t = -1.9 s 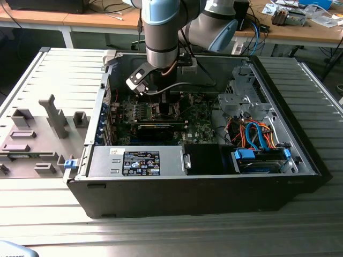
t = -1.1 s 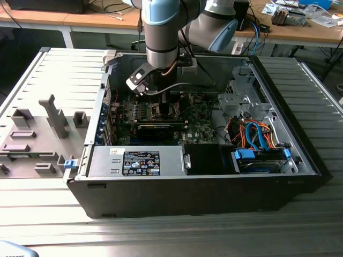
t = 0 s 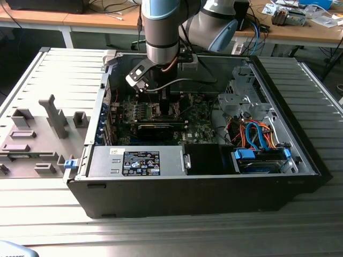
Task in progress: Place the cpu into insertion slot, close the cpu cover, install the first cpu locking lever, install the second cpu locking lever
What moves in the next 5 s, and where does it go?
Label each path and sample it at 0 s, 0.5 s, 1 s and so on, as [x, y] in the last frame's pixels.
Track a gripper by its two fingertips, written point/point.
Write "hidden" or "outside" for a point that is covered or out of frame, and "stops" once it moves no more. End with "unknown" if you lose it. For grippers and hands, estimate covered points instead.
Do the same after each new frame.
gripper: [165, 116]/[165, 104] [165, 115]/[165, 103] [165, 113]/[165, 107] [165, 111]/[165, 111] [165, 112]/[165, 112] [165, 113]/[165, 113] [165, 114]/[165, 113] [165, 110]/[165, 110] [165, 107]/[165, 107] [165, 105]/[165, 105] [166, 103]/[166, 103]

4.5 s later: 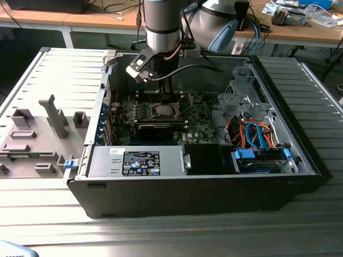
gripper: [165, 105]/[165, 105] [166, 103]/[166, 103] [166, 103]/[166, 102] [166, 102]/[166, 102] [166, 101]/[166, 101] [166, 101]/[166, 101] [167, 101]/[167, 100] [168, 97]/[168, 97] stops

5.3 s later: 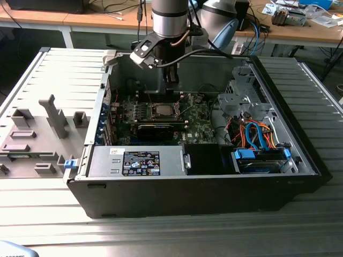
gripper: [169, 96]/[169, 96] [171, 96]/[171, 96] [173, 96]/[172, 96] [175, 96]/[175, 96] [177, 96]/[177, 96] [179, 96]/[179, 96] [181, 96]/[181, 96] [182, 96]/[182, 96] [184, 96]/[184, 96] [186, 96]/[186, 96] [188, 96]/[188, 96]

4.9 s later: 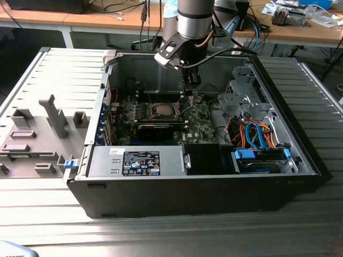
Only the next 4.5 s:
gripper: [188, 96]/[188, 96] [189, 96]/[189, 96] [190, 96]/[190, 96] [192, 97]/[192, 96] [194, 97]/[194, 97] [196, 97]/[195, 97] [195, 97]/[195, 97] [197, 97]/[197, 97] [198, 99]/[198, 98] [197, 100]/[197, 100]

